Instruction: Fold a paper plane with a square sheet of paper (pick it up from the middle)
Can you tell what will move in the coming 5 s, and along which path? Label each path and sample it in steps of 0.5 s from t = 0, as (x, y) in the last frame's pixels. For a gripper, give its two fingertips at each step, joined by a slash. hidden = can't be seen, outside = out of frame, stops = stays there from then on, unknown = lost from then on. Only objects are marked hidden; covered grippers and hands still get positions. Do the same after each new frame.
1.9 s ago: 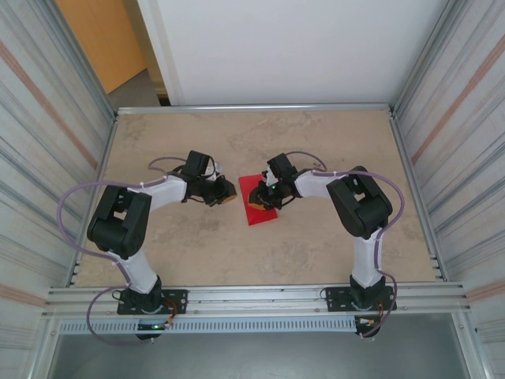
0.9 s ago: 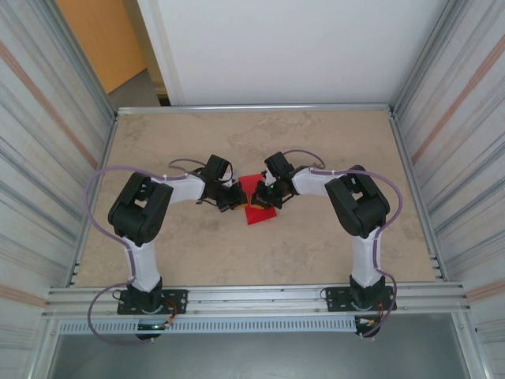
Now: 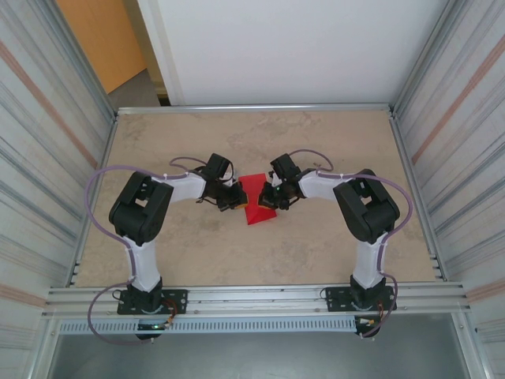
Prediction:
robot's left gripper: (247, 203)/(247, 203) (250, 201)/(251, 200) (257, 217)/(259, 216) (255, 218)/(257, 218) (254, 219)/(255, 218) (253, 220)/(255, 220) (259, 210)/(260, 209) (257, 217)/(257, 216) (249, 226)/(249, 226) (253, 217)/(254, 217) (251, 221)/(251, 221)

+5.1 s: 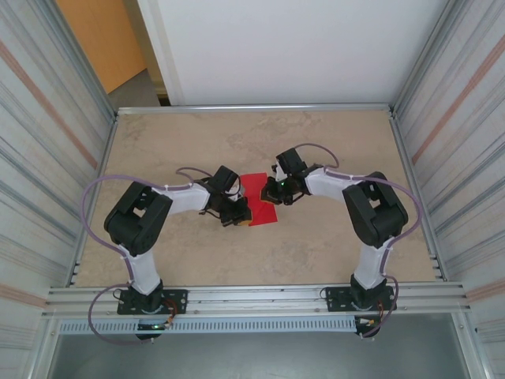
red folded paper sheet: (258, 199) (258, 199) (258, 199) (260, 199) (260, 200) (260, 200) (260, 200) (260, 200) (260, 200) (259, 192) (259, 179)
robot's left gripper: (251, 221)/(251, 221) (251, 221)/(251, 221) (251, 221)/(251, 221) (250, 221)/(250, 221) (254, 212)/(256, 211) (252, 202)/(255, 201) (250, 205)/(253, 204) (251, 205)/(253, 204) (251, 205)/(253, 204) (250, 204)/(253, 202) (229, 184)/(238, 175)
robot's right gripper: (261, 198)/(262, 199) (251, 206)/(252, 206) (254, 209)/(254, 209) (268, 197)/(269, 197) (279, 185)/(283, 187) (269, 196)/(277, 200) (267, 201)/(273, 205) (266, 200)/(269, 203) (263, 199)/(265, 201) (262, 198)/(263, 199) (271, 175)/(272, 176)

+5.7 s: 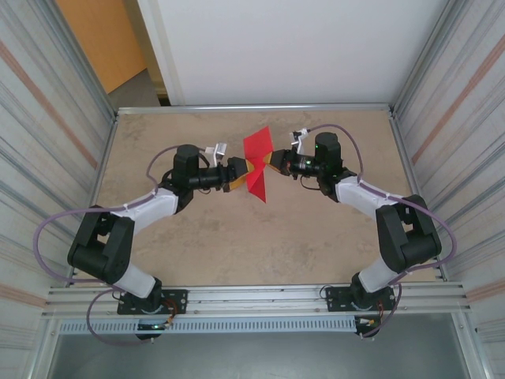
red folded paper sheet: (258, 160) (257, 160) (255, 164) (234, 163) (225, 175) (221, 191) (221, 191) (221, 191) (238, 194) (255, 197) (255, 197)
robot's left gripper: (246, 178)/(253, 169) (249, 172)/(252, 168) (248, 171)/(248, 170) (230, 170)/(231, 170) (215, 180)/(216, 181) (235, 191)/(244, 194) (206, 188)/(220, 184) (177, 205)/(197, 190) (184, 204)/(202, 189) (215, 206)/(230, 194) (231, 209)/(243, 200)
robot's right gripper: (264, 159)/(264, 159) (262, 158)/(262, 159) (266, 157)/(269, 163) (292, 158)/(300, 164) (303, 160)/(312, 167) (311, 165)/(319, 172) (271, 181)/(278, 184) (224, 190)/(230, 191) (229, 200)/(235, 200) (257, 202)/(263, 202) (259, 193)/(265, 195)

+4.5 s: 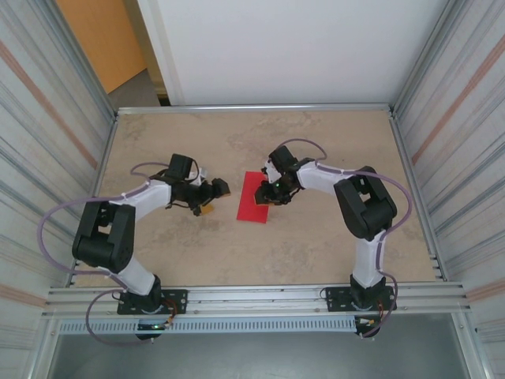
robot's left gripper: (214, 206)/(230, 194) (231, 209)/(243, 200) (236, 210)/(245, 204) (237, 211)/(245, 206) (244, 206)/(250, 202) (247, 201)/(251, 199) (247, 198)/(247, 198) stops
robot's right gripper: (257, 202)/(263, 202) (259, 193)/(264, 195) (262, 194)/(267, 196) (263, 194)/(268, 196) (263, 194)/(268, 196) (263, 194)/(268, 196) (262, 192)/(269, 195) (253, 192)/(268, 189) (247, 211)/(260, 202) (248, 210)/(261, 201) (251, 205)/(258, 200)

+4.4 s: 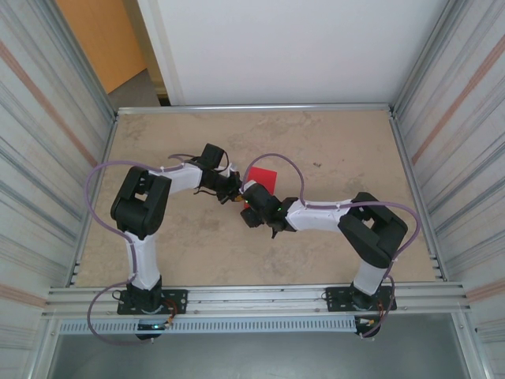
robot's left gripper: (249, 195)/(249, 195) (249, 196)/(249, 196) (246, 195)/(247, 193) (236, 188)/(241, 184) (251, 189)/(254, 187) (251, 195)/(253, 193) stops
robot's right gripper: (248, 212)/(261, 202) (251, 205)/(258, 200) (255, 203)/(255, 203) (251, 212)/(251, 212) (248, 216)/(248, 215) (258, 212)/(259, 212) (260, 209)/(261, 208) stops

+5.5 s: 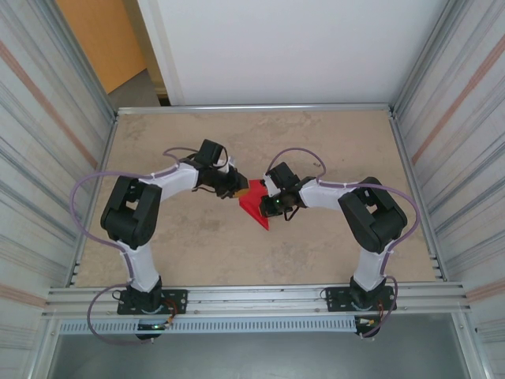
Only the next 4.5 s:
robot's left gripper: (247, 191)/(250, 189) (251, 205)/(253, 204) (251, 207)/(253, 206) (250, 207)/(252, 206) (249, 208)/(251, 207) stops
robot's right gripper: (262, 211)/(262, 211) (262, 211)/(262, 211) (261, 211)/(262, 210) (261, 211)/(262, 210) (261, 211)/(262, 210) (260, 210)/(262, 210) (262, 201)/(267, 201) (255, 215)/(255, 215) stops

